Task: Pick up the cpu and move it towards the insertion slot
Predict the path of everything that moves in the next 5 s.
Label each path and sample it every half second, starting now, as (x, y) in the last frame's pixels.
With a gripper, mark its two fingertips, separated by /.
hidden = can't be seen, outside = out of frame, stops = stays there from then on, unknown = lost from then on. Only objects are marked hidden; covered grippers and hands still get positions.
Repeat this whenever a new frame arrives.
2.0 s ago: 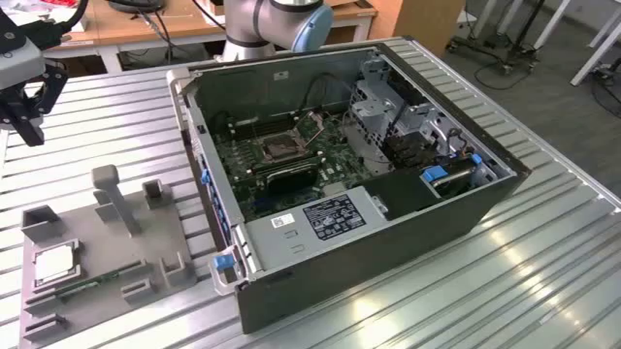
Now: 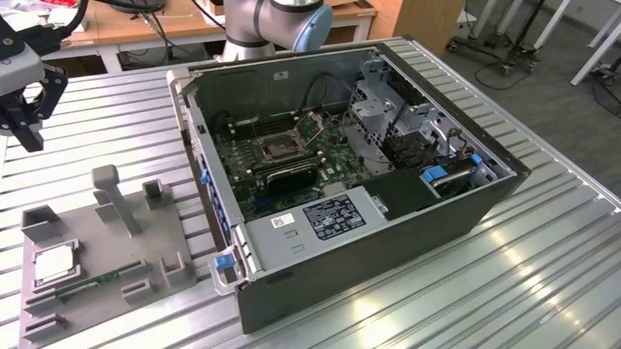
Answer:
gripper: (104, 198)/(104, 198) (104, 202)/(104, 202) (104, 207)/(104, 207) (105, 212)/(104, 212) (105, 216)/(104, 216) (105, 216)/(104, 217) (105, 217)/(104, 217) (106, 218)/(105, 218) stops

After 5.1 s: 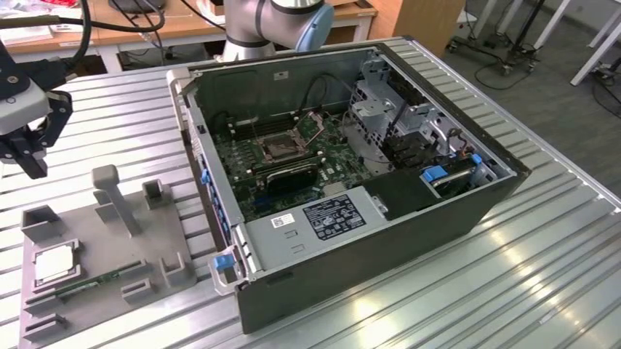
gripper: (108, 223)/(108, 223) (109, 226)/(109, 226) (112, 231)/(111, 232) (113, 235)/(112, 235) (113, 235)/(113, 235) (111, 236)/(110, 236) (107, 238)/(107, 239) (103, 241)/(103, 241) stops

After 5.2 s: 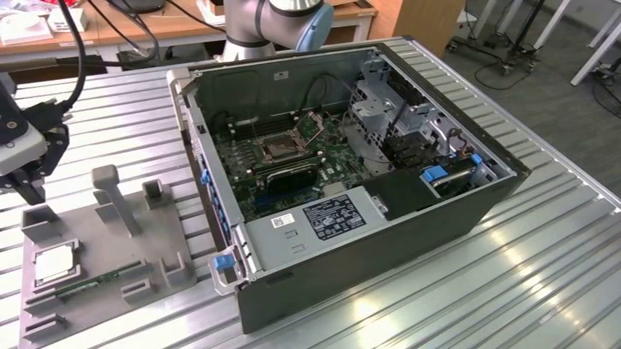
gripper: (104, 245)/(103, 245) (106, 249)/(105, 249) (106, 249)/(105, 250) (102, 251)/(101, 251) (98, 252)/(98, 253) (98, 253)/(98, 253) (98, 253)/(97, 253) (99, 253)/(98, 254) (100, 256)/(100, 256) stops

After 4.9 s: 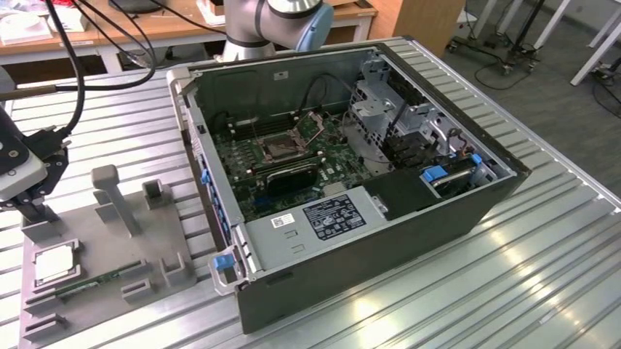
gripper: (101, 259)/(101, 259) (101, 259)/(101, 260) (100, 261)/(100, 261) (99, 267)/(99, 267) (98, 273)/(98, 273) (98, 279)/(98, 279) (99, 283)/(99, 283) (100, 283)/(99, 283) (100, 285)/(100, 285) (101, 289)/(101, 289) (102, 292)/(102, 292)

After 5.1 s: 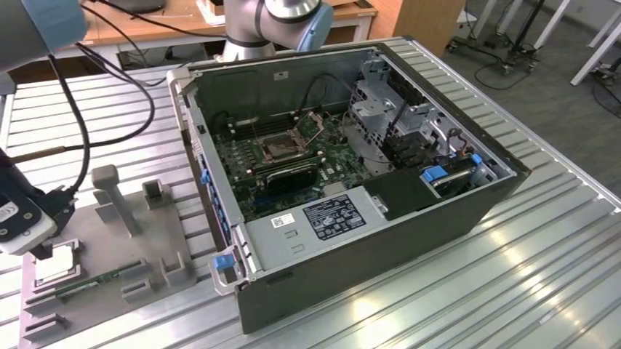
gripper: (103, 293)/(102, 293) (104, 295)/(104, 296) (104, 297)/(104, 297) (104, 298)/(103, 298) (104, 299)/(104, 299) (103, 299)/(103, 299) (102, 298)/(102, 298) (102, 297)/(102, 298) (102, 297)/(101, 298) (110, 294)/(93, 300) (116, 292)/(86, 302)

